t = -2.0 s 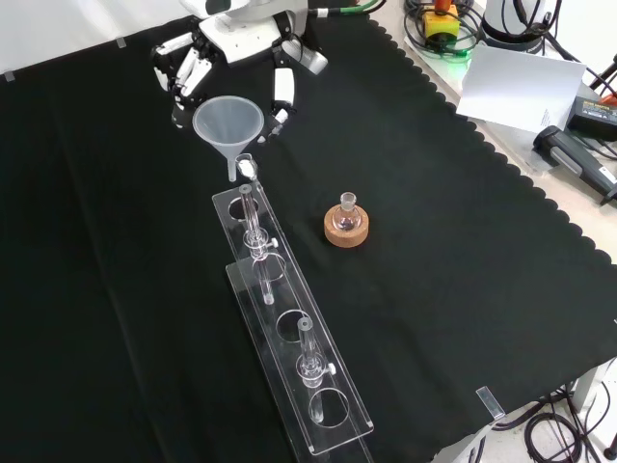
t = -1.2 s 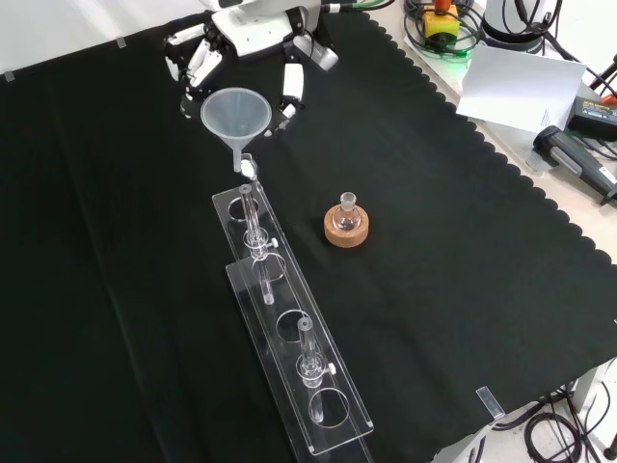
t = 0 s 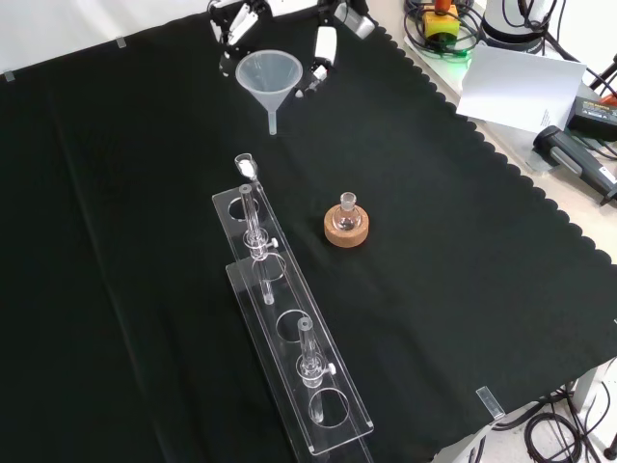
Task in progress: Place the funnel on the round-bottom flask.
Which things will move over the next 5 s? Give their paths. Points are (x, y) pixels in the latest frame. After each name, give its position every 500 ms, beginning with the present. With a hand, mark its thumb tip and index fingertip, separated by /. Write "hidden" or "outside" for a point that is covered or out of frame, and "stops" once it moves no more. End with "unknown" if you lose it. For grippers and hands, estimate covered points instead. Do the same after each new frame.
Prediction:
translucent plastic funnel: (269, 82) (292, 79) (311, 93) (316, 103) (322, 112) (331, 123) (337, 137) (341, 144) (344, 147) stops
white and black five-fingered robot hand: (299, 94)/(228, 74) (321, 91)/(251, 73) (339, 103)/(270, 88) (344, 114)/(275, 99) (349, 122)/(282, 109) (358, 133)/(292, 121) (364, 147)/(298, 135) (368, 154)/(303, 143) (371, 156)/(306, 146) stops

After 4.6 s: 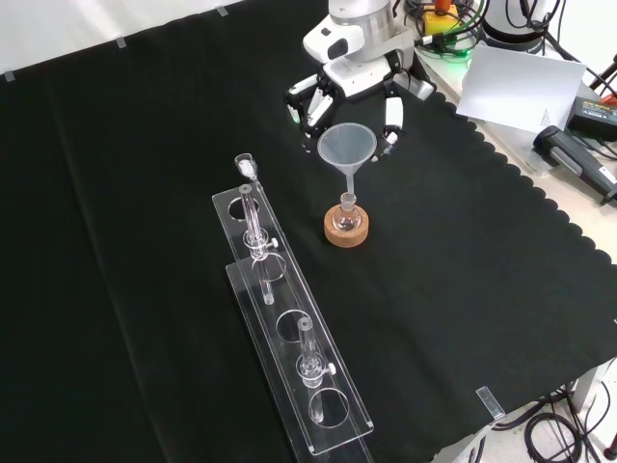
translucent plastic funnel: (347, 150) (343, 152) (339, 154) (340, 157) (340, 154) (340, 156) (342, 157) (345, 159) (346, 161) (347, 164) (347, 168)
white and black five-fingered robot hand: (374, 158)/(309, 150) (370, 161)/(306, 151) (365, 163)/(302, 152) (367, 166)/(302, 155) (367, 164)/(304, 153) (366, 165)/(305, 154) (368, 166)/(307, 156) (371, 168)/(309, 158) (372, 170)/(310, 160) (373, 174)/(311, 164) (372, 177)/(311, 166)

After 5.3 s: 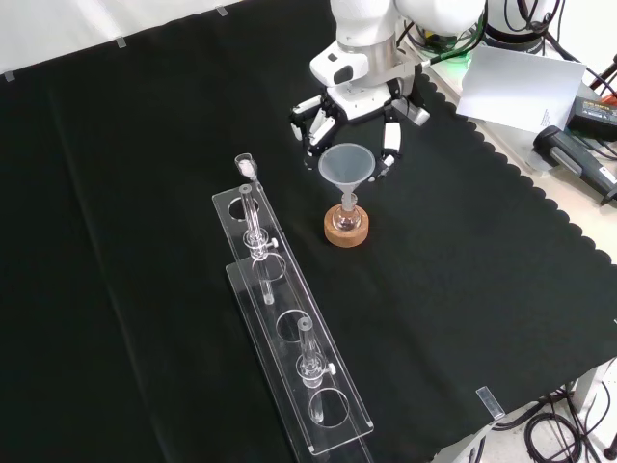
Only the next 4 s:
white and black five-fingered robot hand: (372, 179)/(310, 168) (372, 182)/(311, 171) (373, 184)/(311, 175) (372, 186)/(309, 178) (378, 189)/(304, 180) (385, 190)/(297, 177) (393, 189)/(291, 179) (397, 183)/(289, 179) (396, 175)/(287, 172)

